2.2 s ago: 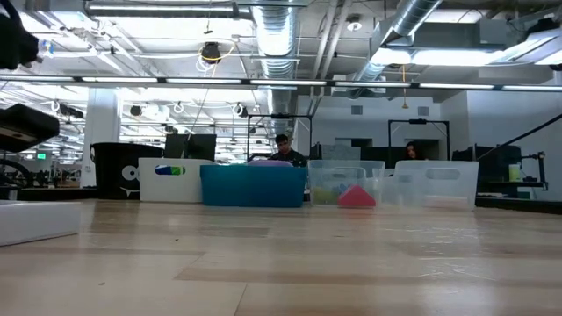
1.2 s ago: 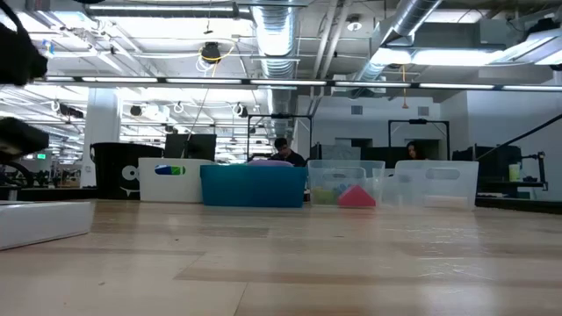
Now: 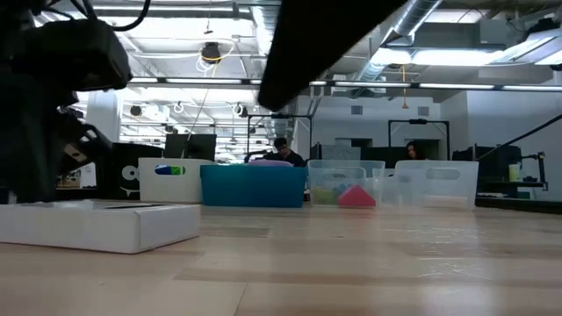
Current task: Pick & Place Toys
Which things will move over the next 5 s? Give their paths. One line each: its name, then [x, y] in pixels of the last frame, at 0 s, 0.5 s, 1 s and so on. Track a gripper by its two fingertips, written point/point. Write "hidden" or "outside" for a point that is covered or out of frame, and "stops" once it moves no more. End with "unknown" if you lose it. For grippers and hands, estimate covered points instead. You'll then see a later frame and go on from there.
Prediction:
robot's left gripper: [34, 201]/[34, 201] [67, 177]/[67, 177] [69, 175]/[69, 175] [95, 114]/[95, 114] [62, 44]/[62, 44] [61, 37]/[61, 37] [72, 34]/[72, 34] [105, 31]/[105, 31] [111, 35]/[111, 35] [106, 34]/[106, 34] [36, 1]/[36, 1]
robot's right gripper: [258, 104]/[273, 88] [244, 44]/[267, 69] outside/[261, 10] outside outside outside/[559, 39] [469, 67]/[471, 110] [259, 115]/[284, 159] [265, 127]/[301, 190] [10, 222]/[156, 218] [67, 237]/[178, 222]

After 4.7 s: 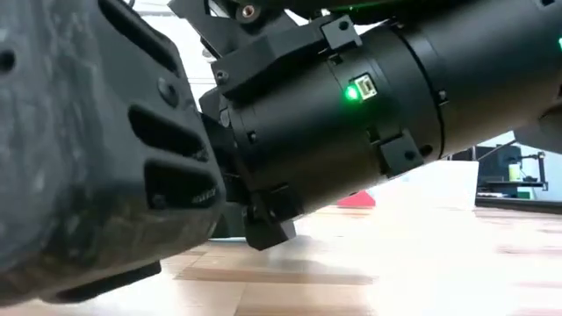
flat white cardboard box: hidden [94, 226] [94, 223] [92, 221] [89, 218] [111, 148] [234, 52] [369, 61] [413, 102] [422, 140] [414, 186]
robot's left gripper: [79, 21]/[79, 21] [35, 0]/[35, 0] [38, 2]/[38, 2] outside outside outside outside [89, 6]/[89, 6] [92, 8]/[92, 8] [101, 13]/[101, 13] [103, 1]/[103, 1]
robot's right gripper: [16, 250]/[155, 233] [84, 233]/[185, 220] [58, 229]/[158, 216] [32, 230]/[134, 220] [46, 226]/[121, 221] [49, 165]/[123, 180] [226, 29]/[260, 54] [372, 43]/[399, 43] [400, 108]/[430, 103] [413, 134]/[444, 128] [407, 136]/[446, 129]

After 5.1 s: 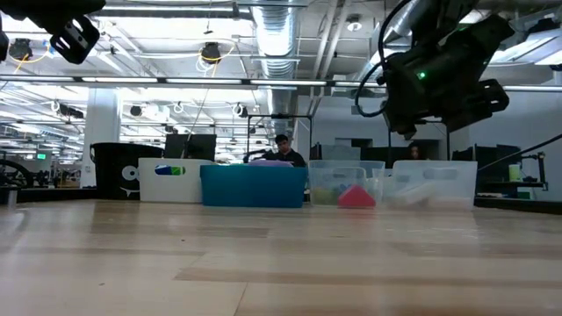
robot's left gripper: [103, 1]/[103, 1] [106, 1]/[106, 1] outside outside [85, 28]/[85, 28] [77, 14]/[76, 14] [77, 6]/[77, 6] [78, 4]/[78, 4] [79, 14]/[79, 14] [81, 33]/[81, 33] [80, 49]/[80, 49]
robot's right gripper: [405, 136]/[446, 129] [314, 51]/[334, 91] outside outside outside outside/[440, 6] outside outside/[464, 10] [506, 18]/[447, 67] [500, 35]/[446, 82] [500, 35]/[446, 82]

